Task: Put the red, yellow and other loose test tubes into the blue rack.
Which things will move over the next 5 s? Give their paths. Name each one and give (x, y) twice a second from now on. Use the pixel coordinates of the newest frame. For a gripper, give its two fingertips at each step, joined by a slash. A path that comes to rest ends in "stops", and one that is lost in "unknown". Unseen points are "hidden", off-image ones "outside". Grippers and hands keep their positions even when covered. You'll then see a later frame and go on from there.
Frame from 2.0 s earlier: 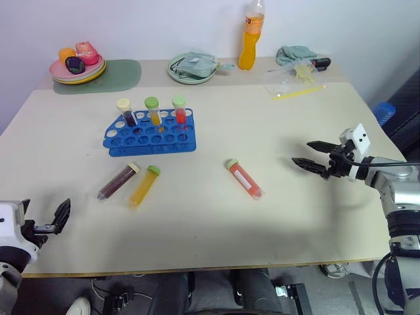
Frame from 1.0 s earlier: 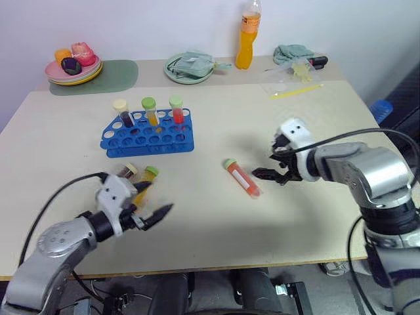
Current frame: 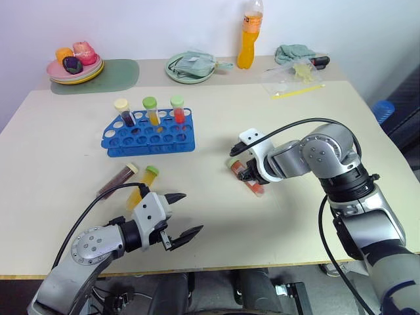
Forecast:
red test tube with light green cap: (246, 177) (182, 104) (177, 119) (177, 118) (178, 117) (190, 129) (226, 157) (245, 179) (245, 178) (244, 175) (243, 171)
left gripper: (186, 195)/(203, 226) (134, 165)/(162, 180) (123, 154)/(155, 166) (125, 149)/(158, 162) (126, 148)/(159, 160) (120, 160)/(153, 173) (126, 172)/(155, 187) (150, 174)/(176, 191) (154, 170)/(179, 188) (155, 168)/(181, 185) (157, 167)/(183, 184)
right gripper: (238, 177)/(250, 167) (172, 100)/(188, 96) (169, 117)/(182, 112) (169, 114)/(182, 109) (170, 114)/(183, 110) (182, 129)/(193, 121) (219, 164)/(224, 151) (240, 187)/(241, 171) (242, 188)/(242, 169) (245, 185)/(246, 167) (245, 181)/(247, 164)

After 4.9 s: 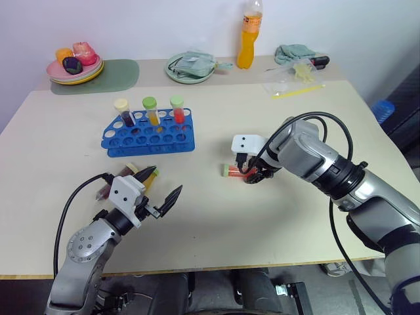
red test tube with light green cap: (243, 171) (239, 167) (219, 156) (181, 98) (177, 118) (173, 119) (172, 120) (172, 121) (171, 121) (170, 124) (175, 130)
left gripper: (157, 167)/(183, 184) (156, 167)/(183, 185) (154, 169)/(180, 188) (129, 156)/(159, 171) (123, 154)/(154, 167) (123, 156)/(154, 170) (123, 157)/(154, 171) (123, 158)/(154, 172) (123, 159)/(154, 173) (123, 157)/(155, 170) (119, 147)/(151, 159)
right gripper: (245, 182)/(247, 165) (238, 175)/(242, 161) (219, 162)/(224, 148) (173, 100)/(188, 98) (170, 121)/(184, 116) (165, 121)/(179, 117) (164, 122)/(179, 117) (164, 123)/(179, 118) (165, 123)/(179, 119) (165, 128)/(179, 122) (155, 124)/(174, 107)

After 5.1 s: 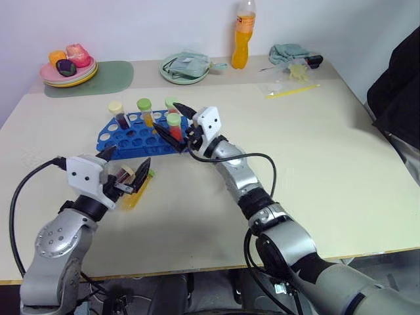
red test tube with light green cap: (176, 131) (179, 130) (180, 130) (180, 130) (180, 130) (180, 130) (182, 130) (185, 129) stops
yellow test tube with green cap: (138, 189) (141, 188) (144, 188) (148, 188) (148, 189) (130, 123) (140, 118) (152, 119) (157, 123) (159, 126) (157, 131)
dark purple test tube with cream cap: (114, 184) (116, 182) (117, 181) (117, 181) (117, 181) (117, 181) (118, 180) stops
left gripper: (117, 145)/(150, 157) (111, 167)/(140, 180) (125, 170)/(151, 184) (141, 173)/(165, 186) (142, 184)/(154, 191) (128, 120)/(141, 124) (134, 113)/(148, 114) (144, 111)/(159, 110) (149, 114)/(165, 115) (150, 117)/(168, 120) (144, 121)/(176, 125)
right gripper: (152, 123)/(173, 103) (210, 172)/(214, 144) (224, 189)/(221, 158) (223, 194)/(219, 162) (220, 195)/(217, 163) (217, 188)/(215, 156) (207, 171)/(214, 143) (203, 163)/(216, 139) stops

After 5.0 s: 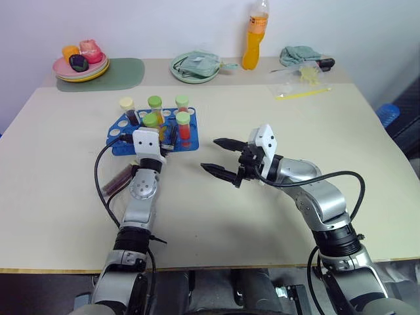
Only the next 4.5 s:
dark purple test tube with cream cap: (121, 179) (117, 181) (117, 181) (116, 179) (106, 131) (107, 119) (127, 121) (129, 127) (126, 133) (126, 133)
left gripper: (144, 121)/(176, 125) (92, 136)/(125, 148) (106, 175)/(135, 190) (108, 176)/(123, 185) (100, 130)/(115, 135) (101, 116)/(117, 116) (121, 117)/(135, 115) (119, 123)/(137, 123) (95, 136)/(130, 141) (67, 173)/(103, 184)
right gripper: (200, 164)/(213, 140) (209, 180)/(216, 152) (206, 202)/(206, 169) (206, 205)/(207, 172) (203, 202)/(206, 169) (199, 197)/(203, 165) (196, 194)/(201, 163) (198, 193)/(203, 162) (220, 182)/(227, 153) (278, 161)/(290, 142)

